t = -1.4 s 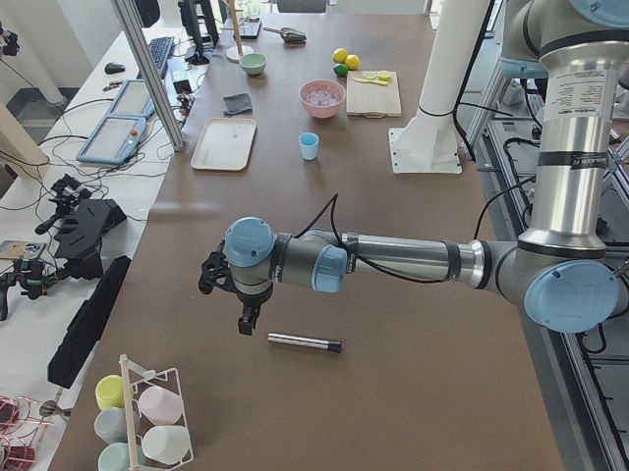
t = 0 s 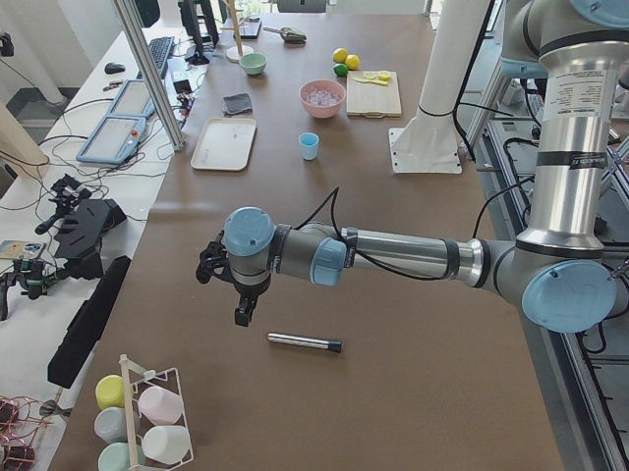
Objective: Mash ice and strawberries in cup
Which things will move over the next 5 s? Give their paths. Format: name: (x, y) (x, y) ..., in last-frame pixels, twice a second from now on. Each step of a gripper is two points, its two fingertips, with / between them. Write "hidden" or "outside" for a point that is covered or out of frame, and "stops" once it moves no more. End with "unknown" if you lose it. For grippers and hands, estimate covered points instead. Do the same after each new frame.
robot's left gripper: (248, 318)/(260, 285) (248, 319)/(261, 286) (248, 321)/(260, 287) (248, 328)/(259, 292) (251, 337)/(261, 300) (252, 340)/(262, 302) (253, 342)/(262, 304) stops
robot's right gripper: (301, 4)/outside (298, 19)/(297, 9) (303, 43)/(302, 32) (311, 62)/(311, 52) (320, 80)/(322, 70) (328, 94)/(329, 82) (333, 102)/(334, 90) stops

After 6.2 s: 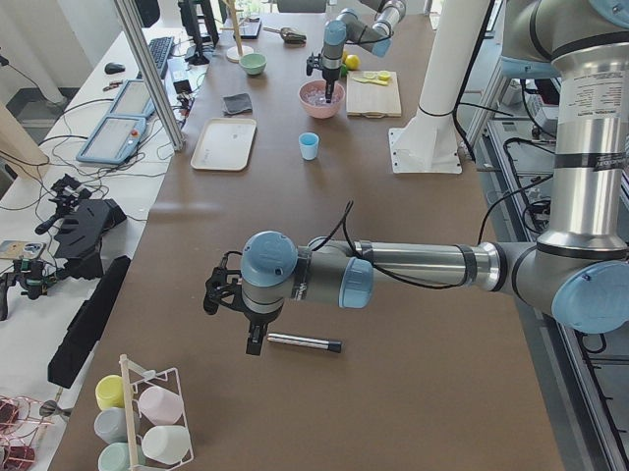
clear ice cube: (328, 101) (318, 109) (308, 118) (305, 126) (307, 134) hidden hidden hidden hidden hidden hidden
robot's right gripper: (328, 101)/(329, 98) (322, 98)/(322, 94) (308, 113)/(308, 109) (300, 126)/(300, 122) (305, 133)/(305, 129) (312, 138)/(312, 133) (308, 129)/(308, 122) (316, 104)/(318, 97) (317, 97)/(322, 90) (323, 100)/(328, 93) (328, 107)/(333, 100)

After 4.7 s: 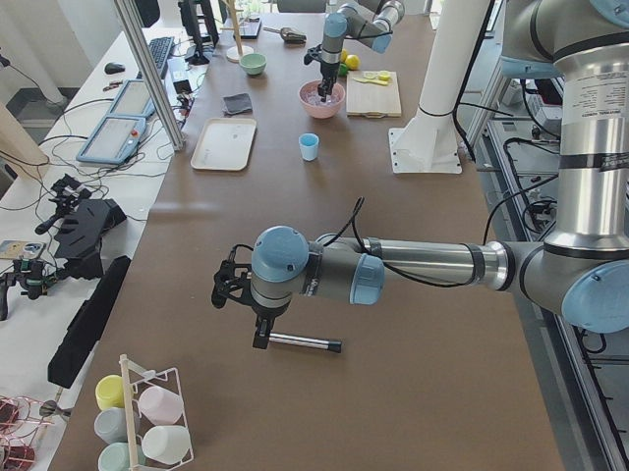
clear ice cube: (327, 103) (327, 103) (327, 103) (322, 103) (313, 104) (306, 108) (305, 121) (304, 130) hidden hidden hidden
robot's right gripper: (326, 103)/(331, 96) (329, 108)/(333, 101) (329, 110)/(332, 105) (328, 108)/(330, 105) (318, 94)/(320, 91) (302, 109)/(304, 106) (300, 127)/(301, 124) (301, 132)/(302, 129) (300, 137)/(301, 132) (300, 135)/(303, 125) (307, 105)/(310, 97)

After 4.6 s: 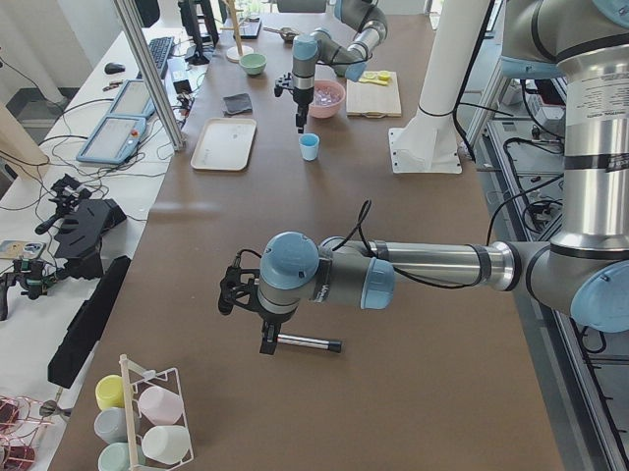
clear ice cube: (323, 103) (323, 103) (323, 103) (323, 103) (323, 103) (323, 103) (322, 102) (319, 99) (313, 106) (305, 122) (298, 136)
robot's right gripper: (300, 133)/(303, 124) (309, 101)/(312, 94) (321, 96)/(323, 88) (324, 102)/(326, 94) (321, 102)/(323, 95) (322, 103)/(323, 96) (323, 104)/(324, 98) (320, 100)/(321, 96) (314, 100)/(315, 97) (302, 121)/(304, 117) (297, 139)/(299, 135)

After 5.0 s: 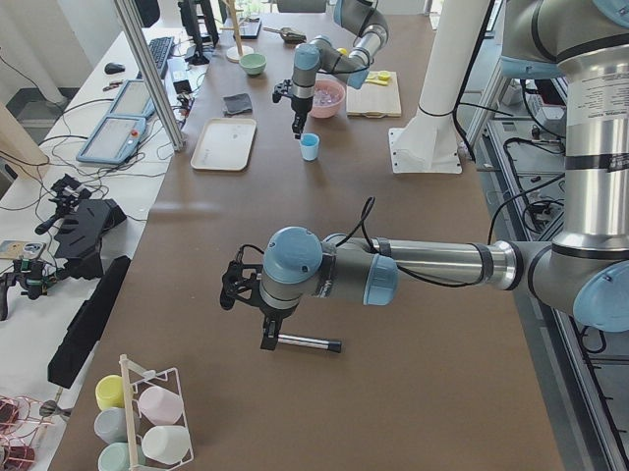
robot's left gripper: (268, 339)/(276, 300) (269, 342)/(276, 303) (268, 343)/(276, 304) (268, 341)/(275, 302) (265, 334)/(274, 296) (255, 292)/(264, 260) (269, 252)/(275, 226) (289, 256)/(296, 231) (295, 275)/(304, 251) (298, 269)/(305, 245) (311, 256)/(316, 234)
robot's right gripper: (297, 139)/(299, 135) (299, 139)/(300, 135) (302, 136)/(304, 133) (305, 134)/(309, 125) (306, 101)/(308, 88) (293, 69)/(292, 56) (289, 43)/(287, 31) (294, 22)/(291, 12) (300, 11)/(297, 3) (304, 7)/outside (307, 6)/outside

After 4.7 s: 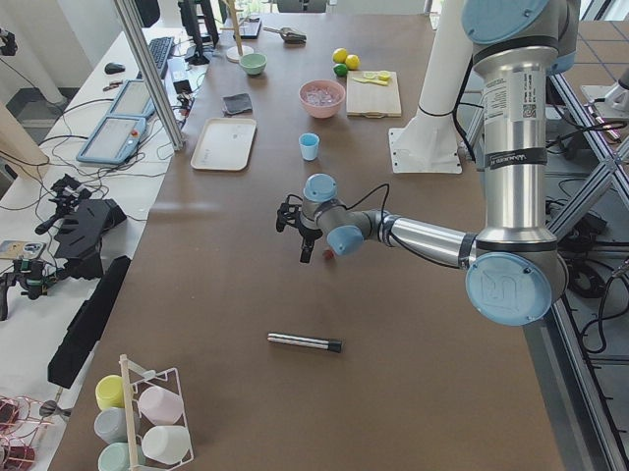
red strawberry: (328, 254) (328, 254) (328, 254) (328, 254) (322, 224) (315, 193) (313, 174) (311, 156) (309, 138) hidden hidden
robot's left gripper: (303, 262)/(309, 239) (316, 257)/(321, 235) (322, 260)/(327, 240) (326, 259)/(328, 250) (327, 250)/(329, 243) (315, 199)/(316, 193) (314, 157)/(315, 151) (310, 139)/(311, 134) (308, 139)/(309, 134) (309, 141)/(309, 135) (308, 141)/(309, 130)

